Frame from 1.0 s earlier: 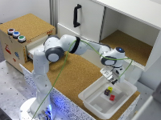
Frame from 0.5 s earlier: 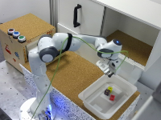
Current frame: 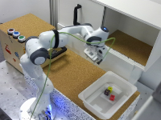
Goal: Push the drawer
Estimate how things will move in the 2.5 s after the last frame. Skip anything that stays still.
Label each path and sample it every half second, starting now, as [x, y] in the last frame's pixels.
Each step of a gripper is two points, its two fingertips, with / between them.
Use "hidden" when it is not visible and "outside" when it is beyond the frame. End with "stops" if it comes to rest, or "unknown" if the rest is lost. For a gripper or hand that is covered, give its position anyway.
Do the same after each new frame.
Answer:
wooden drawer with black handle: [46, 51] [46, 51] [46, 51] [44, 50] [42, 48] [41, 47]
gripper: [96, 61]/[89, 55] [82, 58]/[75, 53] [74, 55]/[66, 51] [66, 54]/[62, 51] [61, 50]/[60, 50] [56, 47]/[56, 47]

